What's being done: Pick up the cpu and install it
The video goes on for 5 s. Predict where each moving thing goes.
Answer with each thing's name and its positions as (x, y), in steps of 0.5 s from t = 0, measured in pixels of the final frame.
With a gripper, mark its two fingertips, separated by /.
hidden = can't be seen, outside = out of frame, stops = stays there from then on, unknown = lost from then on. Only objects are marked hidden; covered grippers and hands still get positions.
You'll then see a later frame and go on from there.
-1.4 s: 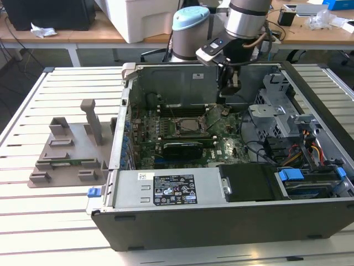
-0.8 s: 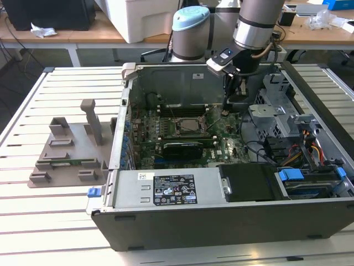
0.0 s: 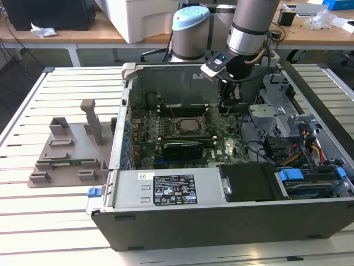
metal CPU socket load plate: (212, 116) (207, 118) (202, 120) (197, 122) (192, 124) (190, 125) stops
gripper: (218, 112)/(218, 111) (212, 112)/(212, 111) (207, 112)/(207, 112) (203, 112)/(203, 112) (191, 116)/(191, 116) (182, 119)/(182, 118) (177, 122)/(176, 122) (177, 123)/(177, 123) (182, 123)/(182, 123) (191, 122)/(191, 121) (192, 111)/(192, 111)

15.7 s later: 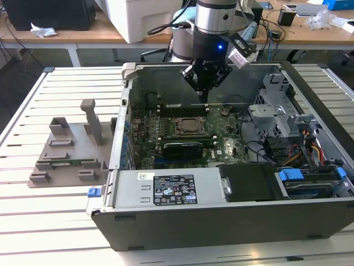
gripper: (200, 101)/(200, 102) (200, 100)/(199, 100) (200, 100)/(199, 100) (199, 100)/(199, 100) (199, 100)/(199, 100) (198, 100)/(198, 100) (192, 100)/(192, 100) (188, 101)/(188, 101) (183, 101)/(182, 101) (179, 101)/(179, 101) (177, 101)/(176, 101)

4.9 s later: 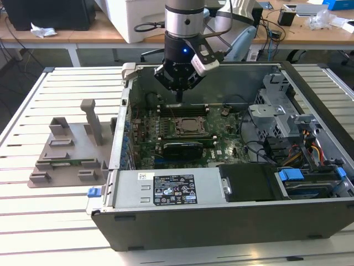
thin metal CPU socket lever: (172, 112) (172, 112) (172, 112) (172, 112) (178, 112) (186, 112) (186, 112) (186, 112) (186, 112) (187, 116) (188, 117)
gripper: (178, 101)/(177, 101) (174, 100)/(174, 100) (163, 100)/(163, 100) (160, 101)/(160, 101) (172, 101)/(172, 101) (182, 102)/(182, 102) (182, 102)/(182, 102) (181, 102)/(181, 102) (180, 103)/(180, 103) (186, 113)/(186, 113) (189, 114)/(188, 114)

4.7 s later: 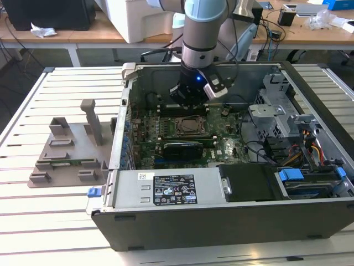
thin metal CPU socket lever: (188, 117) (188, 117) (186, 116) (181, 114) (176, 112) (175, 111) (175, 111) (175, 111) (175, 111) (175, 111) (180, 112)
gripper: (187, 114)/(187, 114) (190, 114)/(190, 114) (191, 114)/(191, 114) (192, 106)/(191, 106) (192, 103)/(192, 103) (192, 100)/(192, 100) (192, 97)/(192, 97) (191, 93)/(191, 93) (182, 93)/(182, 94) (170, 94)/(170, 94) (168, 97)/(168, 97)

